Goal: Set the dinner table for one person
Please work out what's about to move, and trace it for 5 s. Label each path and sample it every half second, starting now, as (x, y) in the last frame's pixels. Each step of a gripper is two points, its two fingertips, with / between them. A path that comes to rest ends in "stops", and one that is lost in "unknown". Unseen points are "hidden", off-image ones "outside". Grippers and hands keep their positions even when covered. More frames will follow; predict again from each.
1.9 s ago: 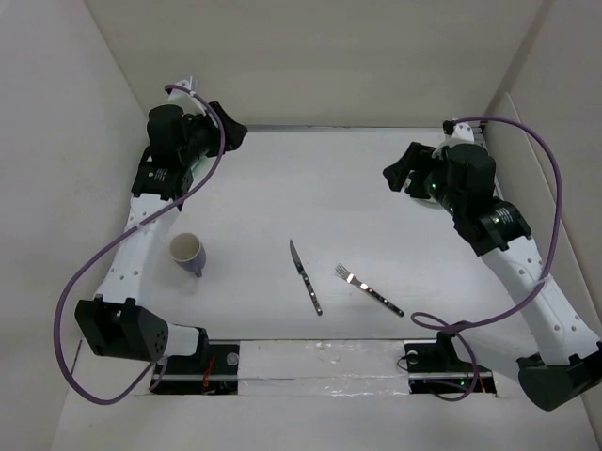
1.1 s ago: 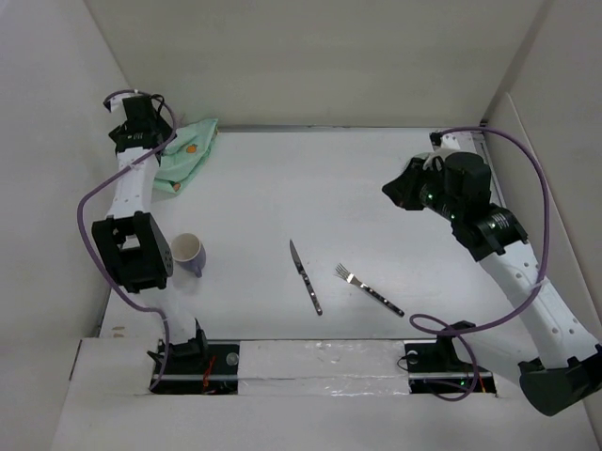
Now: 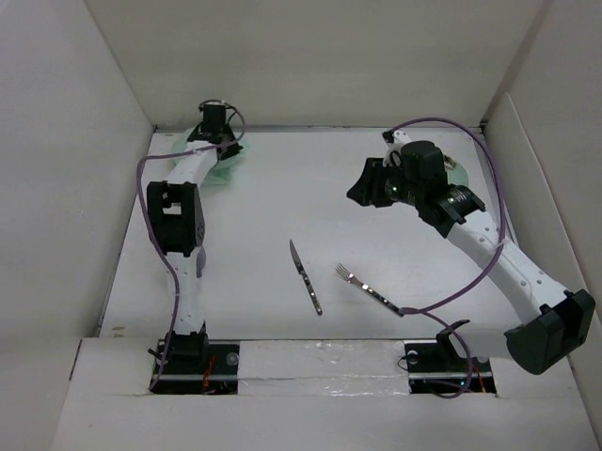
green cartoon-print placemat: (209, 157) (302, 158) (281, 154) (308, 163) (326, 187) (329, 197) (329, 199) (329, 199) (329, 199) (329, 199) (334, 193)
robot's left gripper: (235, 152)/(237, 151) (282, 108)/(283, 107) (285, 121)/(286, 120) (301, 125)/(303, 124) (315, 107)/(317, 107) (318, 171)/(335, 172) (300, 223)/(321, 227) (311, 238)/(328, 244) (310, 236)/(315, 238) (298, 225)/(301, 225) (284, 195)/(286, 195)
robot's right gripper: (347, 193)/(357, 192) (363, 178)/(363, 178) (348, 186)/(363, 188) (334, 187)/(348, 188) (349, 171)/(367, 175) (363, 204)/(363, 204) (367, 200)/(377, 204) (367, 203)/(377, 207) (368, 201)/(379, 206) (374, 188)/(387, 195) (375, 184)/(385, 189)

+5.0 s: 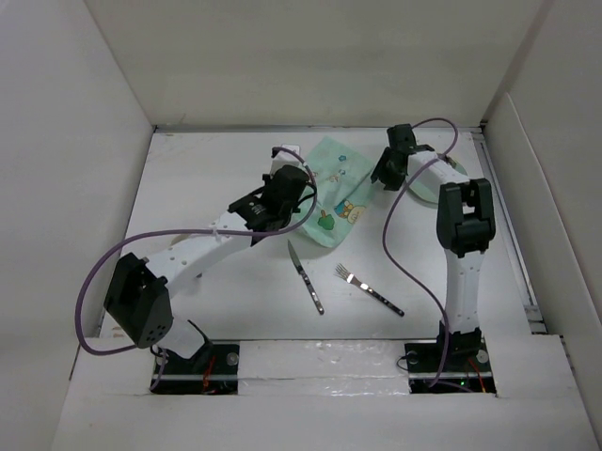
green cartoon-print placemat: (334, 193) (334, 193) (333, 191) (308, 180) (299, 201) (299, 203) (299, 202) (320, 171) (318, 153) (311, 104) (308, 162)
robot's left gripper: (284, 195)/(287, 195) (286, 194)/(289, 195) (279, 178)/(281, 179) (241, 93)/(244, 92) (249, 165)/(251, 164) (247, 165)/(249, 165) (242, 163)/(244, 163) (219, 86)/(222, 85) (205, 73)/(207, 71) (209, 76)/(210, 74) (215, 186)/(217, 185)
robot's right gripper: (375, 183)/(385, 188) (378, 185)/(379, 186) (383, 176)/(383, 176) (435, 122)/(435, 122) (365, 217)/(378, 221) (357, 232)/(372, 235) (362, 229)/(362, 229) (414, 124)/(414, 124) (423, 105)/(423, 105) (410, 95)/(410, 95) (397, 201)/(397, 201)

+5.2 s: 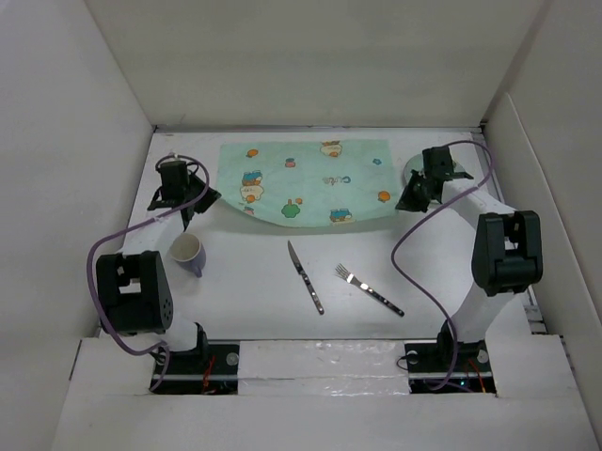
green cartoon-print placemat: (308, 182) (310, 193) (312, 199) stops
round green plate: (435, 179) (435, 179) (435, 179) (435, 179) (435, 179) (434, 175) (433, 171) (401, 173) (345, 173) (314, 188) (304, 195)
robot's left gripper: (217, 195)/(219, 193) (217, 217)/(219, 216) (217, 226)/(219, 225) (215, 217)/(224, 210) (271, 177)/(276, 175) (274, 185)/(278, 184) (270, 181)/(274, 179) (274, 171)/(278, 170) (265, 164)/(270, 163) (259, 175)/(265, 173) (259, 181)/(265, 179)
robot's right gripper: (398, 207)/(398, 207) (402, 226)/(402, 226) (405, 231)/(405, 231) (409, 208)/(421, 216) (451, 199)/(457, 212) (449, 196)/(451, 202) (448, 193)/(449, 196) (467, 173)/(467, 173) (375, 174)/(375, 174) (338, 185)/(338, 185) (331, 192)/(333, 196)

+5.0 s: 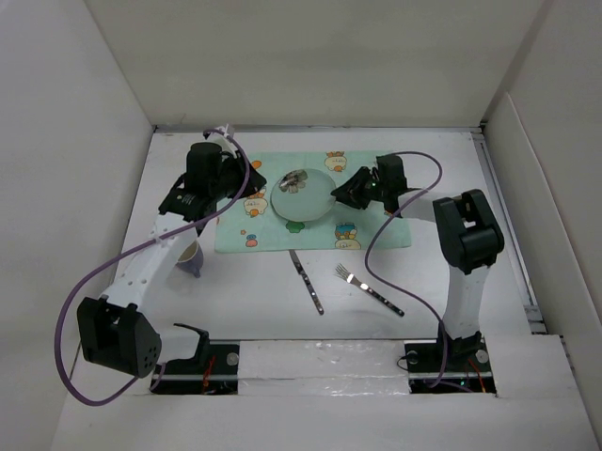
black-handled knife: (306, 277) (306, 277) (306, 277) (306, 280) (314, 250) (339, 176) (351, 192) (350, 197) stops
robot's left gripper: (259, 181)/(265, 179) (258, 173)/(260, 173) (249, 174)/(259, 173) (246, 174)/(256, 172) (239, 171)/(249, 169) (241, 169)/(251, 167) (243, 178)/(253, 177) (244, 178)/(254, 176) (246, 178)/(254, 177) (247, 174)/(255, 173) (245, 172)/(253, 171)
robot's right gripper: (331, 193)/(334, 198) (349, 197)/(349, 197) (311, 268)/(320, 264) (308, 292)/(315, 287) (313, 289)/(313, 289) (345, 187)/(345, 187) (353, 206)/(353, 206) (351, 209)/(355, 209) (371, 226)/(371, 226) (366, 293)/(384, 289) (369, 302)/(373, 300)

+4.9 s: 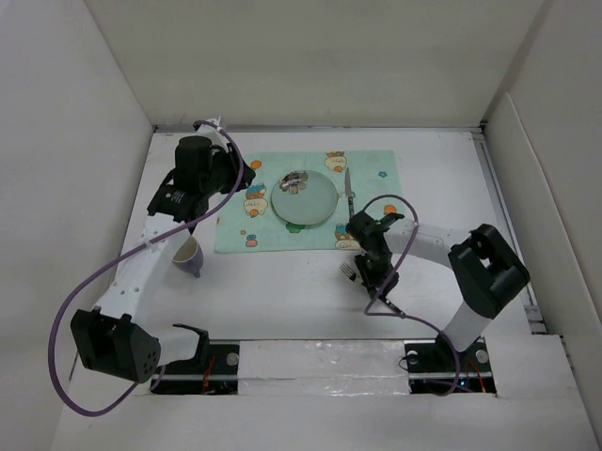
black-handled fork: (373, 290) (345, 300) (276, 217) (259, 192) (257, 200) (256, 209) stops
purple mug: (188, 256) (188, 256) (188, 256) (188, 256) (188, 256) (188, 256) (188, 256) (188, 256) (190, 258) (196, 261) (234, 223)
robot's left gripper: (246, 173)/(254, 172) (244, 172)/(252, 171) (232, 159)/(237, 157) (236, 187)/(238, 186) (231, 188)/(233, 187) (221, 190)/(228, 187) (213, 186)/(215, 185) (206, 180)/(208, 179) (206, 190)/(208, 189) (201, 192)/(205, 190) (209, 173)/(218, 170)
robot's right gripper: (371, 298)/(381, 296) (349, 309)/(350, 308) (262, 213)/(264, 212) (259, 202)/(261, 202) (255, 214)/(257, 214) (252, 214)/(258, 214) (253, 199)/(253, 199) (177, 246)/(197, 240) (192, 241)/(204, 239) (203, 251)/(203, 251) (242, 208)/(242, 208)

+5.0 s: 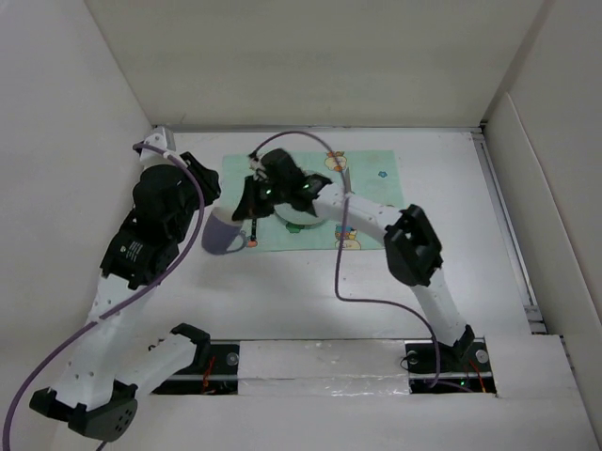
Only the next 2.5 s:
purple mug: (223, 231) (354, 139) (379, 146) (380, 154) stops
robot's left gripper: (207, 175)/(216, 172) (228, 160)/(237, 157) (240, 165)/(251, 162) (243, 166)/(254, 163) (243, 163)/(260, 159) (229, 129)/(250, 123)
robot's right gripper: (234, 217)/(234, 217) (370, 133)/(370, 133) (395, 140)/(395, 140) (398, 148)/(398, 148) (384, 136)/(400, 143) (415, 89)/(441, 104)

